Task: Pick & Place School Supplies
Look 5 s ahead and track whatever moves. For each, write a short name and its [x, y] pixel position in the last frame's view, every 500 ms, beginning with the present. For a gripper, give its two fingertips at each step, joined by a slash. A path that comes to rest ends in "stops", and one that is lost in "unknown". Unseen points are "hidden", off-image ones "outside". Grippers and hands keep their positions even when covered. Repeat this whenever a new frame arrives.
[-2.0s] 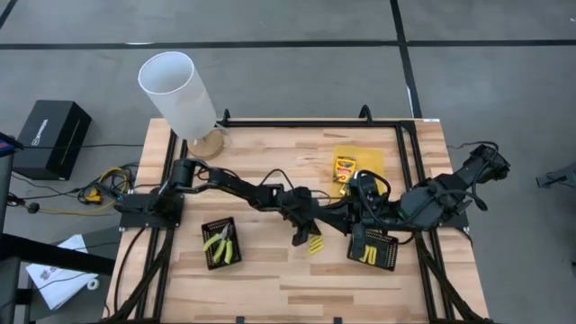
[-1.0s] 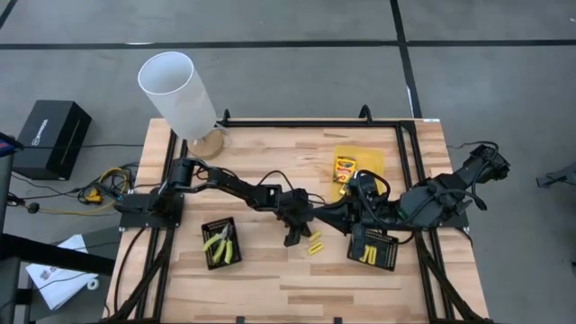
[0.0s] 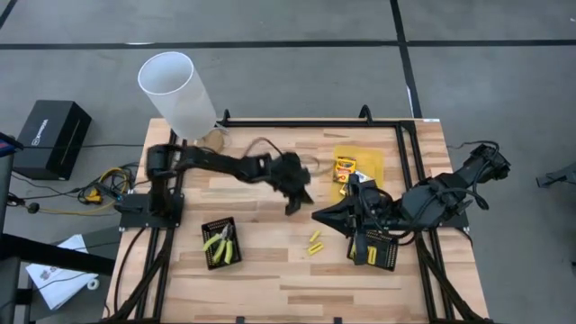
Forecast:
yellow clothespin: [315, 237] [315, 237] [315, 237] [315, 237] [315, 237] [315, 237] [315, 237] [315, 237] [315, 237] [312, 236] [304, 228]
robot's left gripper: [313, 204]/[313, 204] [293, 170]/[293, 170] [255, 188]/[255, 188] [257, 192]/[257, 192] stops
robot's right gripper: [313, 214]/[313, 214] [318, 218]/[318, 218] [330, 212]/[330, 211] [327, 210]/[324, 204] [319, 227]/[316, 221] [317, 230]/[313, 224] [315, 234]/[311, 228] [320, 239]/[316, 233] [316, 239]/[312, 234] [316, 241]/[313, 236] [310, 234]/[310, 233]

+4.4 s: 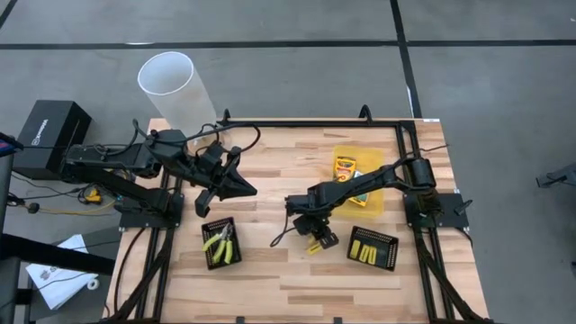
yellow clothespin: [314, 238] [306, 230] [317, 223] [336, 218] hidden hidden hidden hidden [366, 252] stops
robot's left gripper: [257, 192]/[257, 192] [257, 193]/[257, 193] [257, 193]/[257, 193] [258, 194]/[258, 194] [263, 202]/[263, 202] [264, 203]/[264, 203] [267, 200]/[266, 203] [286, 214]/[286, 215] [295, 232]/[295, 232] [304, 239]/[304, 239] [314, 243]/[314, 243]
robot's right gripper: [317, 242]/[314, 236] [312, 235]/[312, 234] [305, 223]/[304, 222] [343, 226]/[343, 225] [364, 253]/[364, 252] [366, 256]/[366, 254] [355, 262]/[358, 252] [342, 251]/[342, 251] [315, 254]/[314, 254] [345, 211]/[345, 211] [362, 195]/[362, 195]

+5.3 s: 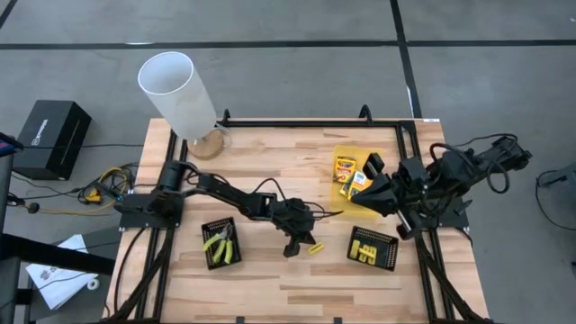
yellow clothespin: [316, 248] [316, 248] [316, 248] [318, 249] [317, 251] [317, 251] [317, 251] [323, 265] stops
robot's left gripper: [315, 245]/[315, 245] [315, 245]/[315, 245] [315, 246]/[315, 246] [316, 249]/[316, 249] [316, 250]/[316, 250] [313, 253]/[313, 253] [312, 250]/[312, 250] [311, 245]/[311, 245] [318, 262]/[318, 262] [324, 262]/[324, 262] [323, 267]/[323, 267]

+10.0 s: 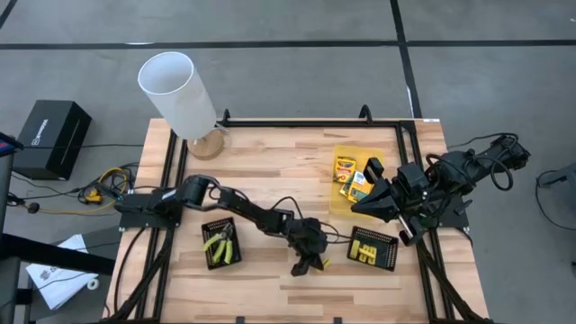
robot's left gripper: [320, 268]/[320, 268] [319, 262]/[319, 262] [317, 254]/[317, 254] [319, 246]/[319, 246] [329, 222]/[329, 222] [303, 162]/[303, 164] [252, 145]/[251, 152] [263, 166]/[263, 172] stops
robot's right gripper: [353, 209]/[353, 209] [353, 209]/[353, 209] [353, 209]/[353, 209] [353, 209]/[353, 209] [352, 208]/[352, 208] [339, 207]/[337, 202] [319, 243]/[312, 230] [321, 257]/[317, 248] [326, 259]/[322, 251] [325, 267]/[321, 259] [322, 269]/[318, 261]

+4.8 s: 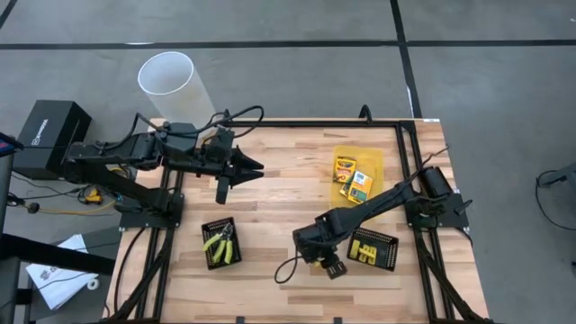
yellow clothespin: [321, 261] [320, 262] hidden hidden hidden hidden [364, 237] hidden hidden [362, 238] [362, 238]
robot's left gripper: [264, 167]/[264, 173] [264, 166]/[264, 173] [264, 167]/[264, 173] [264, 167]/[264, 174] [264, 167]/[264, 174] [264, 167]/[264, 174] [264, 167]/[264, 174] [265, 166]/[265, 172] [265, 165]/[265, 172] [263, 158]/[263, 164] [157, 124]/[153, 134]
robot's right gripper: [324, 268]/[319, 259] [323, 269]/[319, 261] [319, 269]/[316, 262] [317, 262]/[315, 258] [308, 252]/[308, 251] [331, 223]/[331, 222] [363, 240]/[363, 239] [361, 242]/[361, 241] [357, 243]/[359, 237] [360, 262]/[360, 256] [412, 220]/[399, 211]

